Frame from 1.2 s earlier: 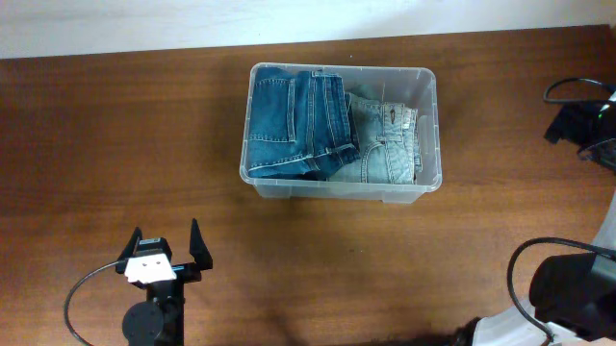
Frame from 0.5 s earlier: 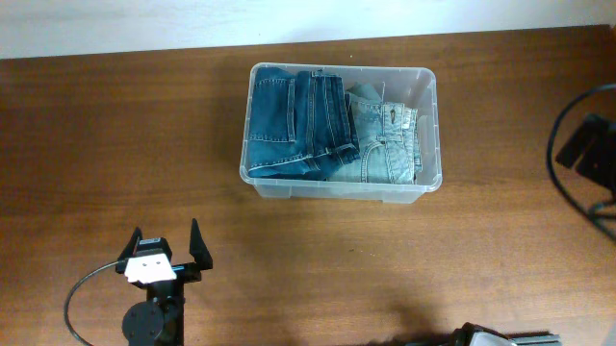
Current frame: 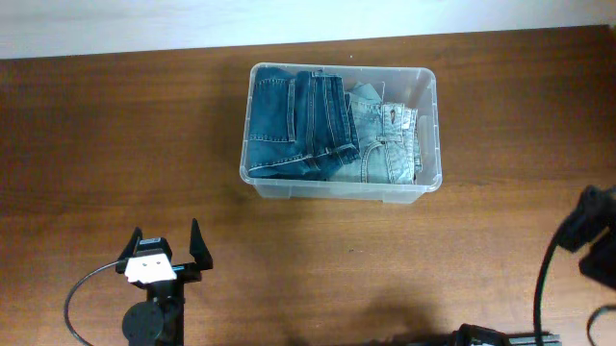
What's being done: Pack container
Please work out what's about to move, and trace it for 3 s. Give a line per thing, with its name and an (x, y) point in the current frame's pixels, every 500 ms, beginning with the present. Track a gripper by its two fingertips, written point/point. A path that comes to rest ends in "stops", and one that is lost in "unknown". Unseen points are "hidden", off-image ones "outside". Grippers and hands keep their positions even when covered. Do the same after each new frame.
robot's right gripper: (585, 188)/outside (556, 211)/outside (460, 201)/(514, 202) (431, 204)/(481, 196) (424, 206)/(473, 197) (415, 212)/(462, 202) (415, 212)/(462, 202)

